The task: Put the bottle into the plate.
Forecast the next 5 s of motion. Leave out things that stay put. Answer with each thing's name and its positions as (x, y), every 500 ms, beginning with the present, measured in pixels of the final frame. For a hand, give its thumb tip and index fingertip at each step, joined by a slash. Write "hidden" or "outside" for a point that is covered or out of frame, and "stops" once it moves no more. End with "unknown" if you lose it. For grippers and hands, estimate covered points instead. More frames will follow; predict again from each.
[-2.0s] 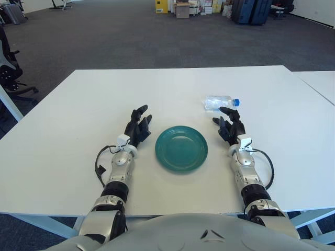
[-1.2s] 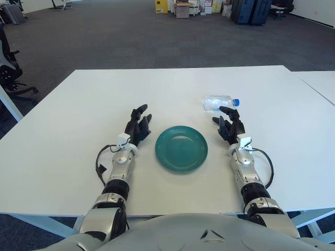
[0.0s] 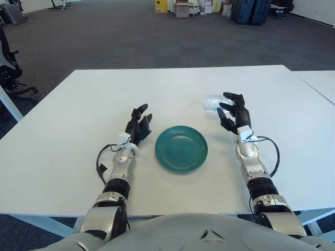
clear plastic bottle with blue cap: (221, 103) (221, 103) (221, 103) (221, 103) (221, 103) (221, 103) (220, 103) (218, 104) (217, 106) (218, 109) (219, 111)
right robot hand: (218, 108)/(224, 94) (211, 98)/(221, 77) (208, 102)/(215, 79) (210, 110)/(213, 85) (213, 117)/(215, 92) (214, 120)/(214, 94) (214, 121)/(213, 95) (217, 125)/(211, 98) (227, 130)/(214, 103) (229, 126)/(216, 94) (231, 122)/(217, 86)

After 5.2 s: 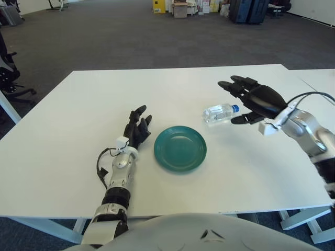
clear plastic bottle with blue cap: (220, 112) (222, 112) (222, 112) (222, 112) (222, 113) (223, 114) (224, 115) (225, 116) (225, 117) (220, 118) (208, 118)
left robot hand: (143, 118)/(145, 106) (143, 117)/(145, 105) (143, 117)/(145, 104) (142, 117)/(145, 104) (141, 116)/(144, 102) (140, 116)/(143, 102) (139, 115)/(142, 102) (137, 115)/(142, 101) (135, 115)/(141, 101) (135, 115)/(142, 102) (137, 118)/(144, 106)
right robot hand: (231, 121)/(218, 83) (220, 115)/(212, 82) (216, 117)/(209, 88) (213, 122)/(207, 94) (214, 127)/(208, 99) (215, 129)/(209, 101) (216, 129)/(211, 103) (218, 130)/(213, 108) (219, 130)/(215, 112) (215, 131)/(209, 113) (206, 131)/(196, 113)

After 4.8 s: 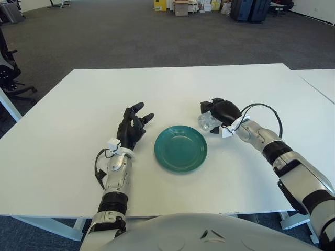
clear plastic bottle with blue cap: (214, 118) (199, 118) (195, 125) (190, 133) (188, 138) (188, 141) (188, 142) (183, 143) (169, 145) stops
right robot hand: (210, 131)/(202, 113) (199, 131)/(186, 113) (198, 137)/(180, 122) (197, 143)/(175, 130) (196, 148)/(172, 136) (196, 152)/(173, 139) (195, 157)/(173, 141) (187, 161)/(171, 138) (183, 156)/(166, 132) (184, 150)/(166, 125) (187, 133)/(173, 104)

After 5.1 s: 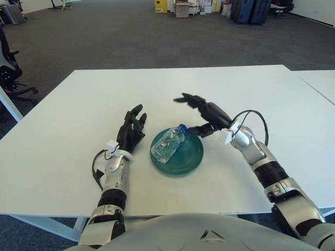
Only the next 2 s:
right robot hand: (187, 130)/(174, 100) (228, 105)/(230, 88) (227, 112)/(231, 101) stops

